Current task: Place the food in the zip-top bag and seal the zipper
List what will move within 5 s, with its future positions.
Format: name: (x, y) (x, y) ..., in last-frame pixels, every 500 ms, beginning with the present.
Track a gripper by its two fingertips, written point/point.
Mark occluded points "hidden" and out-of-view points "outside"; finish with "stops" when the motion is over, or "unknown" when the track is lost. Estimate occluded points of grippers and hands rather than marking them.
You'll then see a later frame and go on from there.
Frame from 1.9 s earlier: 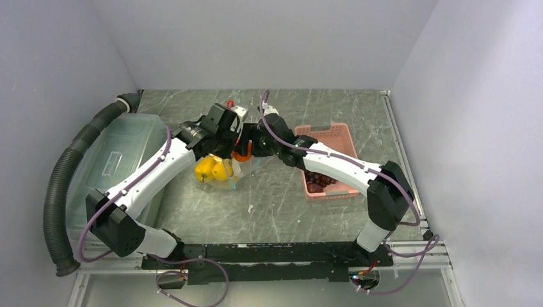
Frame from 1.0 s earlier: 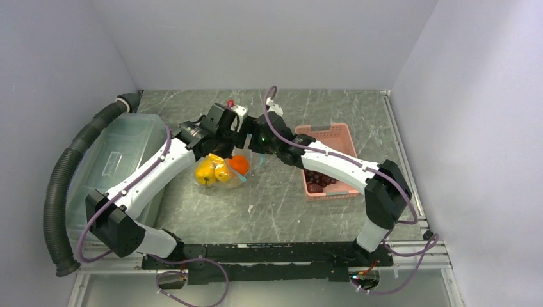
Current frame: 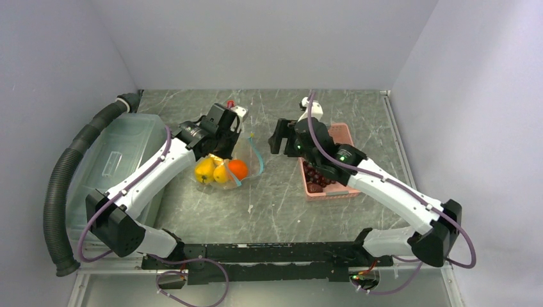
bunch of dark red grapes: (320, 176) (320, 176) (320, 177) (321, 178) (322, 178) (320, 174) (319, 173) (325, 166) (327, 157) (307, 159) (285, 163)
dark red plum: (315, 188) (315, 188) (315, 188) (315, 188) (315, 188) (311, 180) (308, 175) stops
robot's right gripper: (270, 140)/(292, 141) (304, 155)/(329, 155) (321, 167)/(345, 170) (315, 174)/(339, 175) (311, 177)/(334, 176) (309, 166)/(331, 166) (314, 164)/(321, 164) (325, 154)/(326, 154) (332, 147)/(333, 147) (320, 142)/(320, 142) (294, 147)/(295, 147)

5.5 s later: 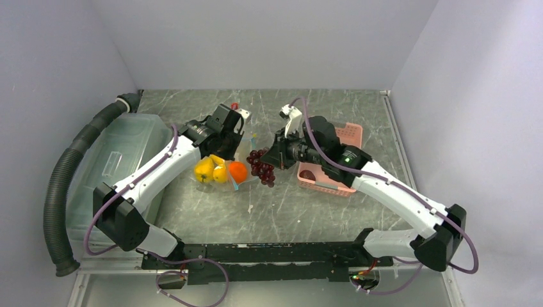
clear zip-top bag: (229, 165) (229, 165) (229, 165) (228, 167) (225, 168) (227, 168) (238, 167) (241, 168) (242, 166) stops
orange: (238, 171) (238, 171) (238, 171) (237, 168) (234, 170) (236, 172) (249, 168) (254, 168) (253, 173) (251, 178) (250, 179)
bunch of dark red grapes: (261, 167) (252, 165) (245, 163) (242, 158) (241, 158) (241, 160) (245, 160) (248, 160) (248, 163) (245, 168) (244, 169)
yellow bell pepper: (204, 170) (204, 170) (203, 171) (202, 174) (201, 178) (203, 178) (216, 176) (221, 176) (223, 172) (226, 164) (227, 161)
yellow lemon: (221, 174) (221, 174) (221, 174) (220, 174) (219, 175) (222, 178) (234, 177) (238, 177) hidden hidden hidden
elongated yellow fruit: (217, 160) (217, 160) (217, 160) (215, 161) (211, 160) (213, 160) (228, 162) (233, 163) (238, 159) (246, 151) (247, 148)
robot's right gripper: (262, 158)/(263, 157) (251, 155)/(252, 155) (245, 153)/(245, 153) (239, 144)/(239, 144) (234, 144)/(241, 145) (234, 146)/(238, 147) (234, 143)/(235, 143) (237, 146)/(241, 146) (248, 146)/(257, 144) (253, 146)/(263, 144) (262, 172)/(271, 170)

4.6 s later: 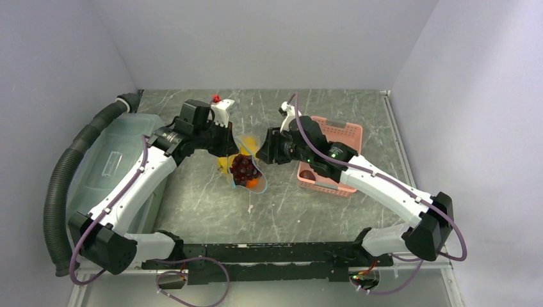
clear zip-top bag: (242, 163) (240, 162) (239, 161) (241, 159) (250, 145) (253, 145) (257, 146) (258, 148) (258, 148) (261, 138) (262, 149)
orange: (250, 179) (250, 179) (250, 179) (254, 176) (262, 162) (264, 154) (267, 149) (268, 148) (270, 145) (273, 136) (273, 144)
bunch of dark red grapes: (244, 169) (244, 169) (244, 168) (246, 166) (247, 154) (246, 151) (249, 152) (251, 155) (251, 153) (255, 143) (255, 152)
yellow bell pepper: (227, 161) (227, 161) (226, 161) (229, 159) (245, 148) hidden hidden hidden hidden hidden hidden
yellow lemon: hidden hidden hidden hidden hidden (267, 167) (268, 162) (267, 160) (267, 156) (272, 149) (269, 157)
elongated yellow fruit: (248, 148) (247, 148) (246, 147) (249, 147) (261, 137) (260, 136) (263, 137) (263, 138) (261, 136) (267, 126) (266, 137)
robot's left gripper: (238, 151)/(238, 151) (238, 151)/(238, 151) (239, 151)/(239, 151) (239, 150)/(239, 150) (236, 148)/(236, 148) (228, 128)/(228, 128) (236, 170)/(236, 170) (236, 123)/(236, 123) (241, 145)/(241, 145) (240, 134)/(240, 134) (243, 149)/(243, 149)
robot's right gripper: (257, 154)/(267, 153) (262, 176)/(272, 174) (258, 186)/(265, 185) (264, 180)/(264, 180) (263, 152)/(263, 152) (275, 137)/(275, 137) (272, 162)/(272, 162) (276, 132)/(276, 132) (274, 150)/(274, 150) (278, 136)/(278, 136) (281, 151)/(281, 151)

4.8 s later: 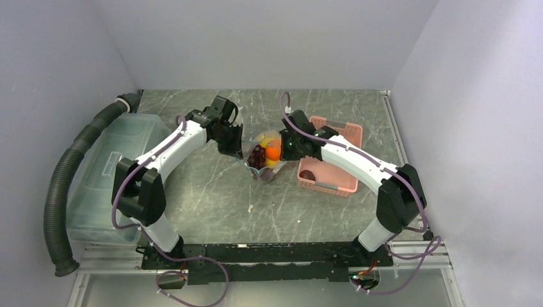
clear zip-top bag: (264, 155) (258, 137) (239, 151) (230, 161) (231, 163) (233, 165) stops
orange: (275, 150) (269, 131) (248, 144) (237, 153) (238, 153) (240, 154) (242, 156) stops
bunch of dark red grapes: (257, 158) (250, 139) (229, 155) (219, 166) (218, 169) (220, 170) stops
dark red plum: (307, 176) (307, 176) (307, 176) (307, 176) (307, 176) (307, 176) (307, 176) (307, 176) (307, 176) (316, 177) (320, 178)
yellow bell pepper: hidden hidden (221, 158) (209, 166) (209, 167) stops
yellow lemon: (271, 160) (266, 149) (244, 162) (231, 167) (231, 169) (233, 170) stops
elongated yellow fruit: (269, 143) (261, 124) (238, 134) hidden hidden hidden (235, 151) stops
robot's left gripper: (242, 157)/(242, 157) (237, 125)/(237, 125) (228, 132)/(228, 132) (228, 151)/(228, 151) (232, 156)/(232, 156) stops
robot's right gripper: (281, 158)/(281, 158) (279, 137)/(279, 137) (263, 151)/(263, 151) (258, 165)/(263, 165) (267, 156)/(282, 155) (295, 148)/(315, 147) (315, 156)/(335, 157) (310, 167)/(328, 169) (304, 172)/(322, 174) (311, 176)/(329, 179) (312, 174)/(330, 177)

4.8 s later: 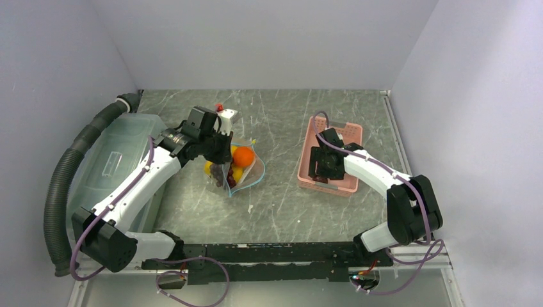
dark red plum: (320, 178) (320, 178) (322, 175) (320, 163) (300, 150) (270, 151) (247, 159) (245, 162) (242, 168) (241, 172) (245, 178)
robot's right gripper: (312, 175)/(330, 177) (314, 175)/(330, 177) (316, 176)/(329, 178) (317, 153)/(331, 155) (297, 146)/(310, 147) (266, 149)/(277, 148) (242, 158)/(254, 156) (239, 160)/(252, 159) (235, 162)/(256, 160) (241, 153)/(261, 151) (258, 150)/(279, 143)

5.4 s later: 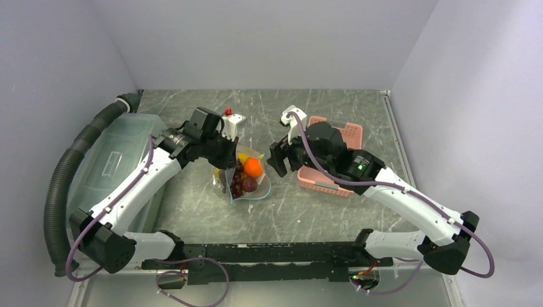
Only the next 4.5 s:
clear zip-top bag: (243, 174) (250, 184) (254, 191) (256, 194) (256, 196) (260, 198) (270, 200) (267, 201) (261, 204) (257, 206)
orange: (253, 167) (261, 180) (266, 187) (268, 191) (268, 193) (273, 194) (285, 195) (282, 201) (275, 209) (271, 210)
bunch of dark red grapes: (235, 181) (242, 190) (247, 195) (248, 198) (249, 200) (253, 202) (261, 204) (258, 205) (251, 207) (247, 210)
dark red plum: (249, 184) (257, 198) (261, 206) (263, 210) (264, 212) (264, 212) (264, 209) (261, 210) (253, 211) (249, 213)
yellow bell pepper: (223, 173) (233, 186) (239, 194) (239, 197) (240, 198) (253, 204) (284, 216) (277, 220) (266, 224) (262, 226)
yellow lemon: hidden hidden hidden hidden hidden hidden (298, 205) (294, 212) (287, 222) (284, 224)
elongated yellow fruit: (243, 159) (252, 170) (257, 176) (258, 179) (258, 181) (271, 185) (304, 195) (302, 201) (297, 212) (294, 213)
robot's left gripper: (237, 166)/(237, 166) (240, 173)/(240, 173) (244, 177)/(244, 177) (246, 181)/(246, 181) (247, 182)/(247, 182) (247, 184)/(247, 184) (247, 180)/(250, 185) (252, 165)/(255, 181) (256, 161)/(259, 186) (264, 163)/(261, 189)
robot's right gripper: (268, 160)/(285, 145) (275, 177)/(286, 156) (281, 185)/(284, 164) (278, 185)/(278, 164) (269, 190)/(266, 173) (267, 184)/(267, 183) (272, 176)/(272, 175) (274, 185)/(274, 184) (269, 186)/(269, 185) (263, 189)/(263, 188)

